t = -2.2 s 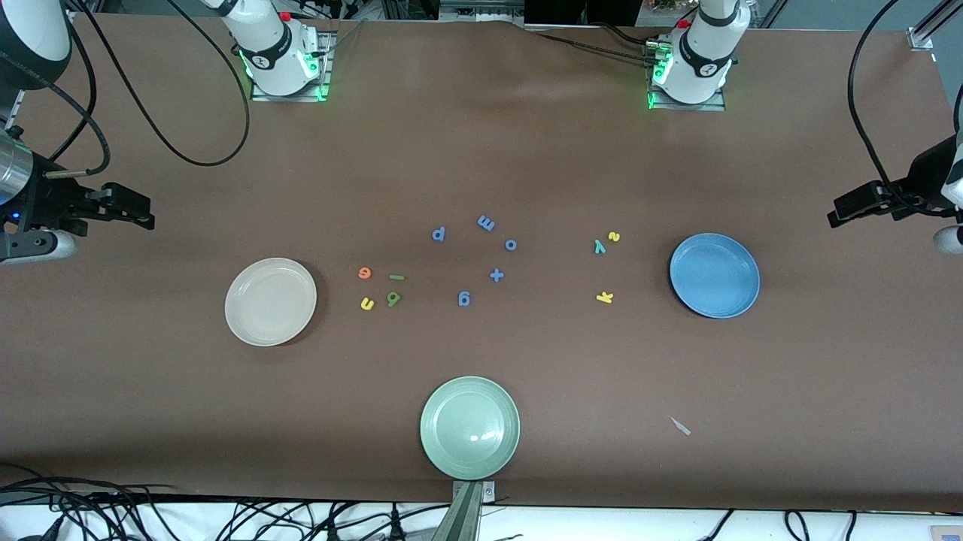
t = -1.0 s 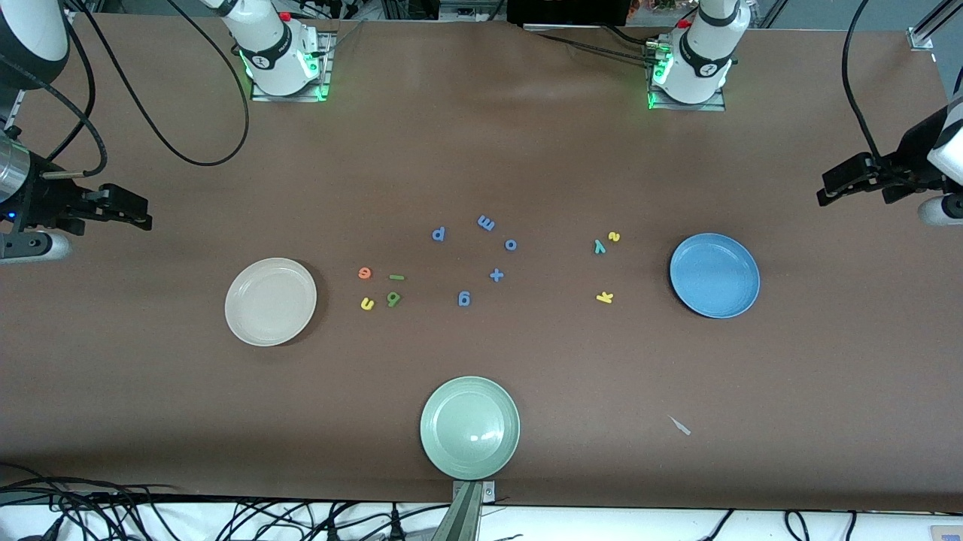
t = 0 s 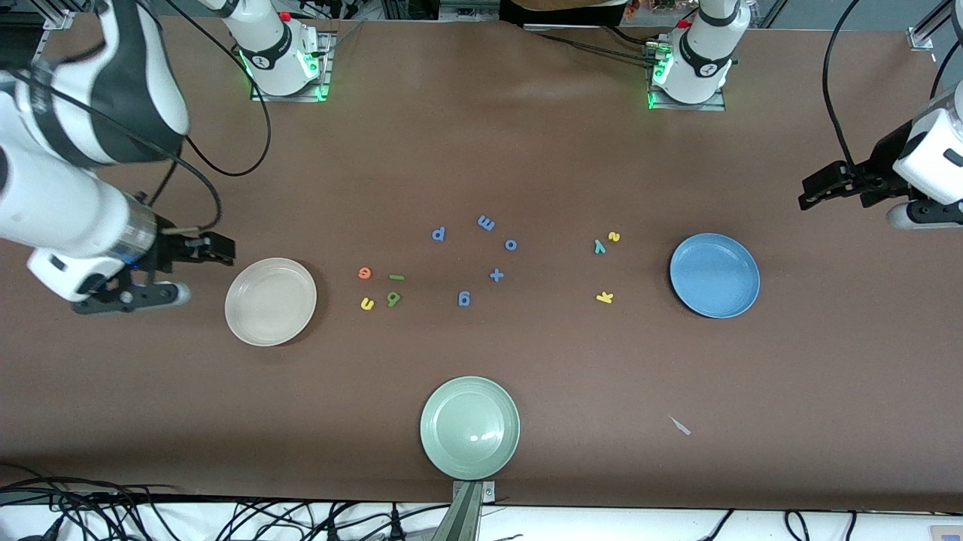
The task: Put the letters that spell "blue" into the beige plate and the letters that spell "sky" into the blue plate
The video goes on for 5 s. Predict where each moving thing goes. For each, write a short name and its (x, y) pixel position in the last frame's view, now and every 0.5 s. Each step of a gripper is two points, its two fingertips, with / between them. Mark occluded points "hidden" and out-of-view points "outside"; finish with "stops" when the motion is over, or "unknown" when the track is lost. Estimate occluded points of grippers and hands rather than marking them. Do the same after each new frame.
orange letter e: (364, 272) (364, 272) (364, 272) (364, 272) (364, 272) (364, 272) (364, 272) (364, 272) (345, 278) (314, 288) (283, 298)
robot's left gripper: (802, 204)/(859, 202) (762, 240)/(813, 235) (709, 255)/(755, 246) (665, 285)/(702, 263) (629, 307)/(652, 276) (614, 316)/(627, 284) (613, 315)/(623, 287) (604, 311)/(615, 284) (600, 305)/(608, 287) (602, 300)/(605, 292) (625, 310)/(628, 301)
robot's right gripper: (174, 267)/(228, 261) (224, 287)/(274, 282) (280, 297)/(325, 295) (319, 283)/(359, 285) (334, 273)/(372, 277) (349, 273)/(385, 276) (346, 273)/(380, 275) (357, 275)/(372, 276) (346, 278)/(357, 279) (267, 293)/(281, 292) (270, 290)/(300, 290)

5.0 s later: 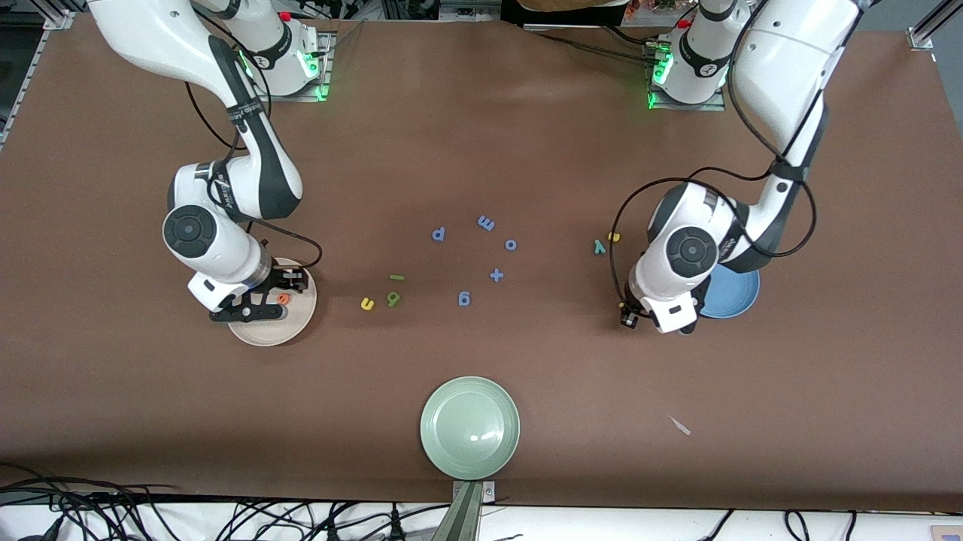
yellow letter u: (367, 304) (367, 304) (367, 304) (367, 304) hidden hidden hidden (293, 301) stops
robot's left gripper: (624, 310)/(627, 301) (674, 298)/(679, 289) (704, 292)/(710, 284) (696, 291)/(709, 275) (681, 287)/(697, 262) (646, 269)/(656, 243) (619, 253)/(627, 230) (605, 244)/(611, 223) (607, 248)/(612, 228) (608, 247)/(612, 234) (616, 244)/(618, 236)
robot's right gripper: (270, 291)/(299, 290) (331, 292)/(361, 296) (348, 297)/(377, 303) (359, 301)/(385, 307) (361, 306)/(371, 308) (294, 307)/(306, 308) (277, 292)/(288, 292) (277, 294)/(296, 295) (302, 289)/(327, 292) (366, 285)/(391, 292) (383, 294)/(407, 301)

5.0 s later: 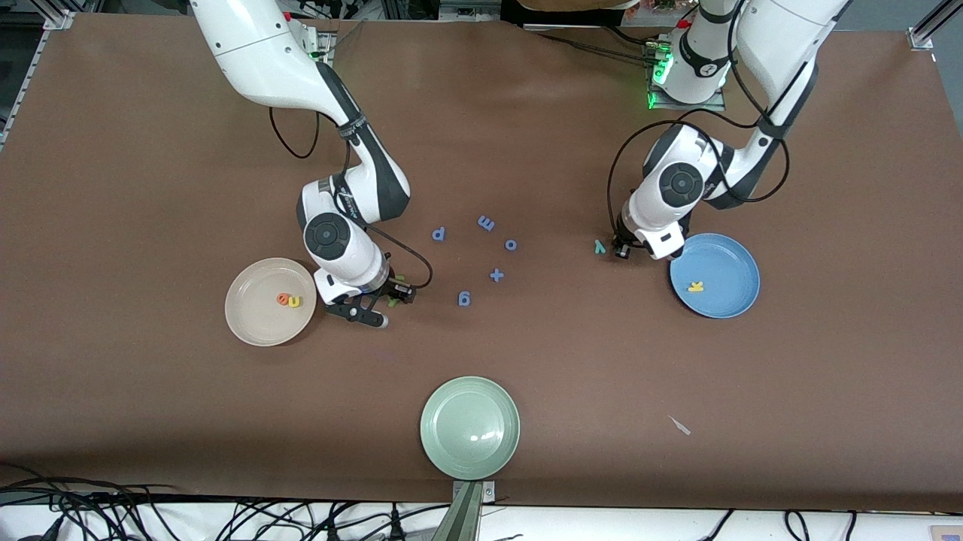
green letter b: (393, 299) (393, 299) (394, 302) (335, 306) (305, 296) stops
robot's left gripper: (615, 244)/(617, 236) (674, 257)/(676, 248) (709, 261)/(712, 252) (690, 266)/(698, 245) (631, 260)/(643, 242) (611, 260)/(627, 246) (605, 260)/(621, 247) (595, 255)/(612, 243) stops
robot's right gripper: (383, 294)/(406, 301) (389, 294)/(411, 300) (393, 296)/(403, 300) (334, 301)/(346, 303) (296, 289)/(308, 290) (289, 284)/(315, 286) (339, 275)/(364, 281) (376, 269)/(400, 277) (385, 269)/(410, 277) stops

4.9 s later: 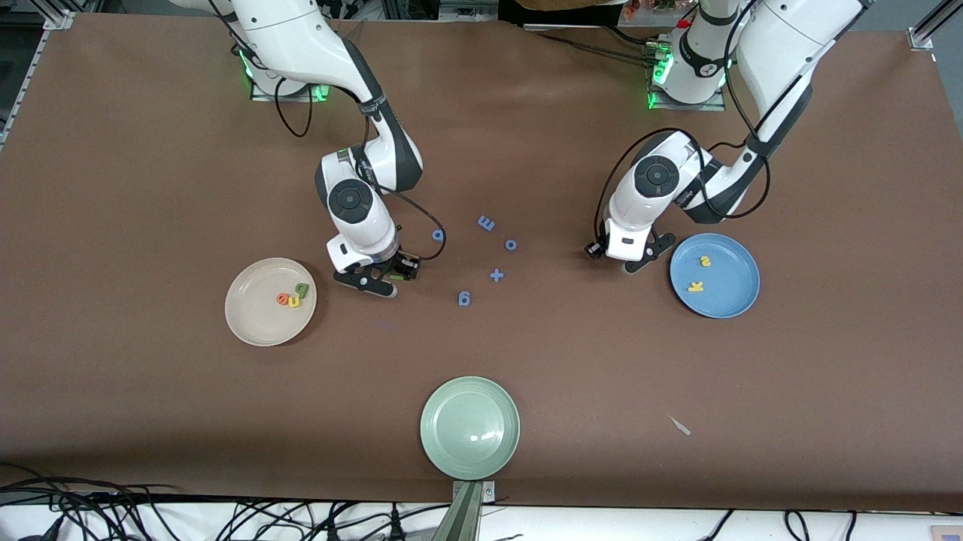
green letter l: (396, 277) (395, 277) (393, 278) (385, 279) (381, 281) hidden hidden (272, 298) stops
robot's left gripper: (595, 255)/(609, 246) (593, 258)/(607, 248) (592, 255)/(603, 248) (592, 255)/(603, 248) (602, 257)/(610, 251) (628, 270)/(635, 263) (685, 279)/(693, 272) (720, 271)/(728, 265) (721, 276)/(736, 265) (730, 295)/(759, 271) (778, 309)/(809, 279)
robot's right gripper: (386, 271)/(409, 278) (389, 273)/(404, 278) (391, 275)/(402, 278) (382, 279)/(396, 282) (385, 281)/(389, 282) (357, 290)/(361, 291) (280, 296)/(284, 296) (254, 292)/(271, 291) (240, 294)/(269, 293) (192, 279)/(241, 277) (148, 258)/(205, 254)

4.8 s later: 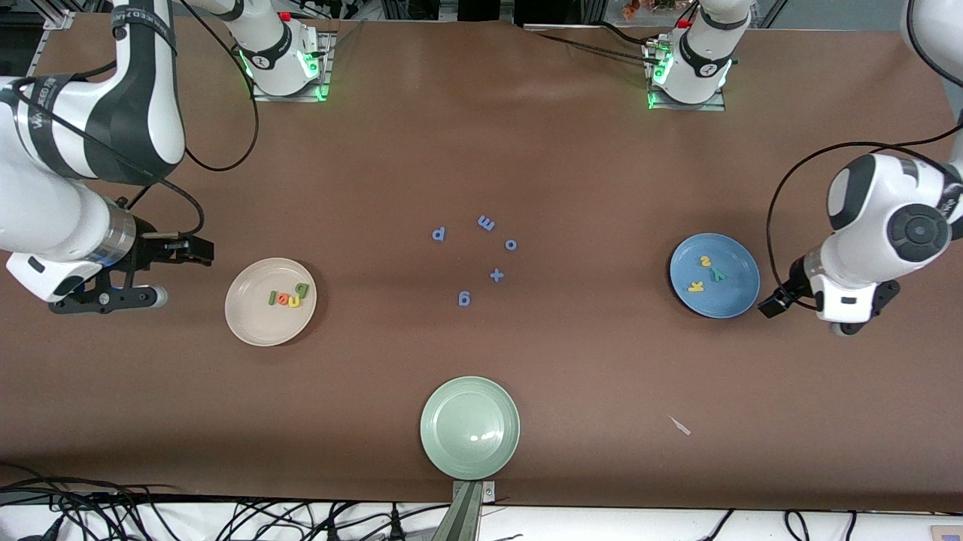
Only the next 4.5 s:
robot's left gripper: (763, 306)/(793, 278) (808, 307)/(842, 274) (824, 277)/(864, 252) (805, 239)/(856, 222) (820, 204)/(876, 192) (816, 192)/(873, 183) stops
robot's right gripper: (151, 263)/(206, 260) (127, 237)/(182, 233) (98, 194)/(158, 189) (97, 192)/(156, 187) (72, 190)/(134, 187) (73, 192)/(135, 188) (70, 195)/(132, 192) stops

